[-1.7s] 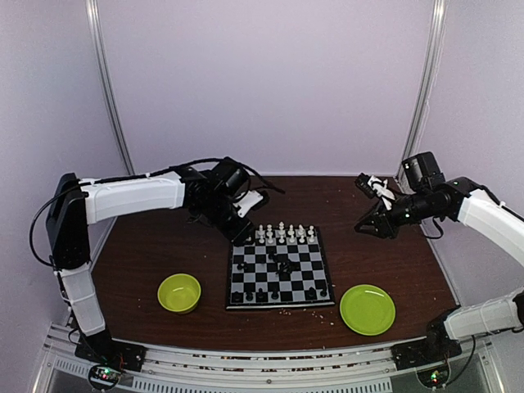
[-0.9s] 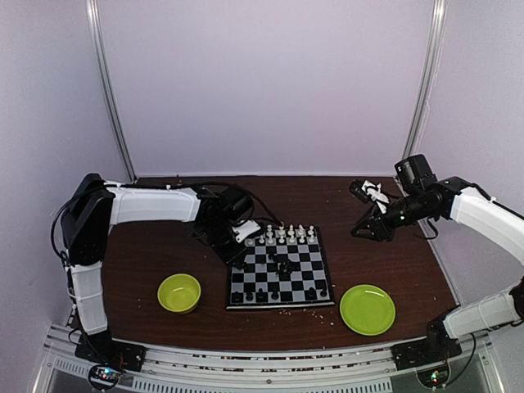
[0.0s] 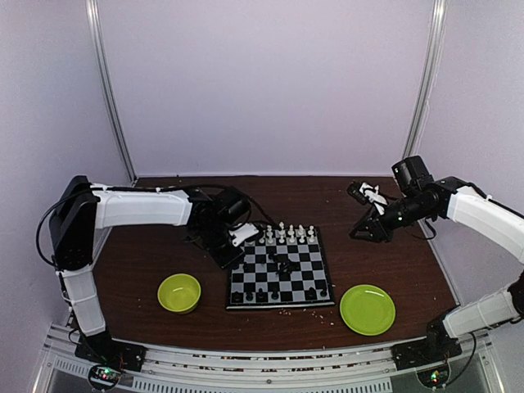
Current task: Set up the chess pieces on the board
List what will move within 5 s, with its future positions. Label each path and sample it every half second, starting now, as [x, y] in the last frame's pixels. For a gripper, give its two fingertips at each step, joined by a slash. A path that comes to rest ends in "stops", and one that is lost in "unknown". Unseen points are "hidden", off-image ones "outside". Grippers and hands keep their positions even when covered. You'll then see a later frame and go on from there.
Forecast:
black pawn: [236, 265] [237, 281] [238, 283] stops
black pawn: [246, 266] [246, 266] hidden hidden [246, 266] [246, 266] [246, 266] [246, 266] [248, 275] [249, 284] [250, 287]
left gripper: [232, 267]/[238, 264] [234, 282]/[240, 278] [235, 284]/[241, 281] [236, 286]/[241, 283] [239, 277]/[246, 274] [243, 270]/[251, 266] [245, 269]/[250, 265] [244, 267]/[249, 264] [245, 276]/[251, 273] [246, 284]/[252, 281] [246, 285]/[253, 282]

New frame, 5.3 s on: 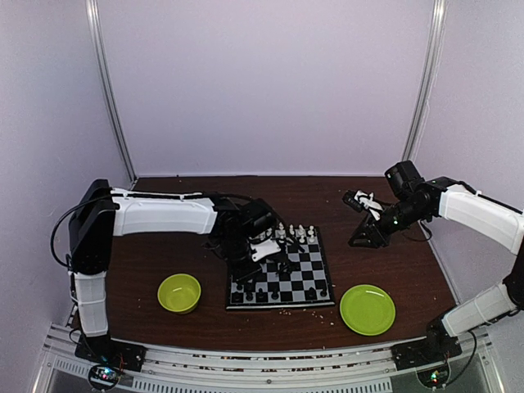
black pawn: hidden [261, 259] [261, 259] [260, 261] [256, 268] [261, 280] [261, 286] stops
left gripper: [246, 283]/[254, 280] [256, 262]/[264, 258] [258, 262]/[265, 258] [257, 263]/[262, 260] [253, 268]/[259, 265] [257, 280]/[263, 277] [258, 286]/[264, 283] [259, 282]/[266, 279] [264, 270]/[272, 267] [264, 244]/[272, 241] [269, 255]/[276, 251]

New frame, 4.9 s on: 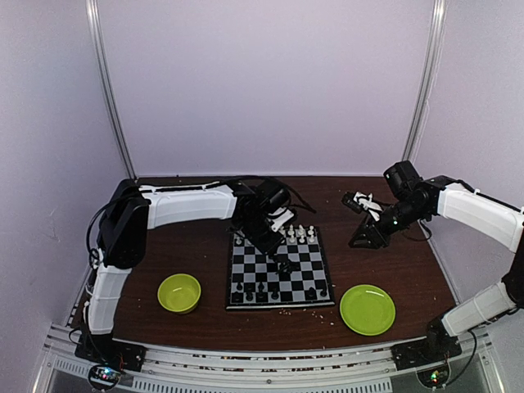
black bishop: [271, 255] [271, 255] [271, 255] [271, 255] [271, 255] [271, 255] [271, 254] [288, 235] [299, 274] [298, 293] [298, 293]
left gripper: [269, 255]/[276, 251] [269, 255]/[275, 251] [269, 248]/[275, 244] [269, 243]/[276, 239] [267, 252]/[275, 249] [268, 254]/[275, 251] [269, 254]/[274, 251] [286, 235]/[291, 232] [296, 274]/[301, 270] [295, 292]/[300, 288] [295, 292]/[301, 288]

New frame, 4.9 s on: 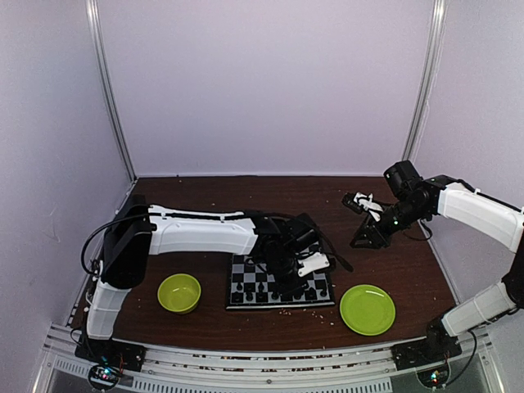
black pawn: hidden hidden [295, 265] [295, 265] [295, 265] [295, 265] [295, 265] [313, 272] [321, 279] [321, 283] [322, 284]
left gripper: [295, 292]/[300, 289] [294, 289]/[303, 286] [270, 251]/[279, 248] [254, 225]/[260, 222] [227, 171]/[229, 167] [220, 177]/[221, 173] [220, 174]/[221, 171] [222, 174]/[223, 171] [224, 176]/[225, 172] [225, 176]/[226, 173] [228, 182]/[230, 178]
right gripper: [350, 246]/[350, 243] [350, 246]/[350, 243] [350, 246]/[350, 243] [334, 249]/[333, 245] [304, 257]/[302, 252] [296, 263]/[293, 258] [296, 266]/[293, 262] [313, 272]/[311, 269] [321, 278]/[318, 275] [321, 282]/[318, 278] [324, 277]/[321, 273]

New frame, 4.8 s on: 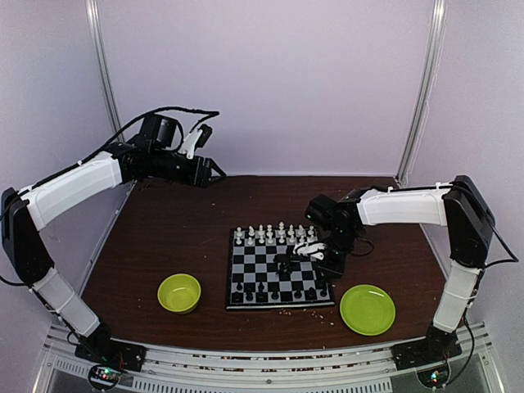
tall black chess piece: [283, 269] [283, 269] [283, 269] [283, 269] [283, 269] [283, 269] [283, 263] [292, 249] hidden hidden hidden
left gripper: [225, 177]/[226, 174] [235, 193]/[238, 189] [254, 237]/[260, 233] [274, 270]/[283, 264] [281, 274]/[289, 268] [281, 273]/[287, 268] [281, 265]/[287, 261] [290, 251]/[295, 247] [292, 247]/[297, 244] [290, 250]/[295, 247] [281, 251]/[285, 247]
right gripper: [322, 283]/[318, 280] [328, 262]/[325, 258] [342, 246]/[341, 242] [349, 240]/[349, 236] [348, 239]/[348, 235] [348, 240]/[348, 236] [346, 241]/[345, 237] [331, 249]/[330, 242] [315, 257]/[313, 249] [306, 263]/[304, 255] [311, 253]/[309, 246]

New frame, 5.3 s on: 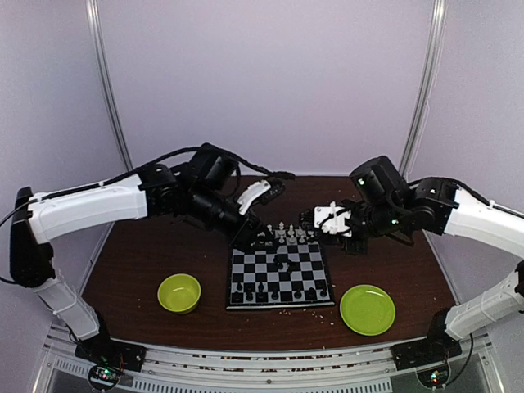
tall black chess piece: [272, 246] [290, 231] [315, 230] [318, 232] [320, 230] [320, 224] [303, 253] [293, 278] [287, 290] stops
left gripper: [270, 248]/[274, 245] [288, 232]/[290, 228] [313, 226]/[315, 222] [317, 231]/[319, 226] [319, 230]/[320, 226] [319, 225]/[321, 221] [301, 254]/[306, 251] [289, 277]/[296, 275] [284, 289]/[291, 287] stops
right gripper: [318, 241]/[316, 234] [318, 239]/[317, 235] [318, 244]/[317, 240] [318, 241]/[318, 236] [327, 242]/[328, 234] [343, 245]/[345, 232] [360, 244]/[364, 231] [363, 239]/[367, 226] stops

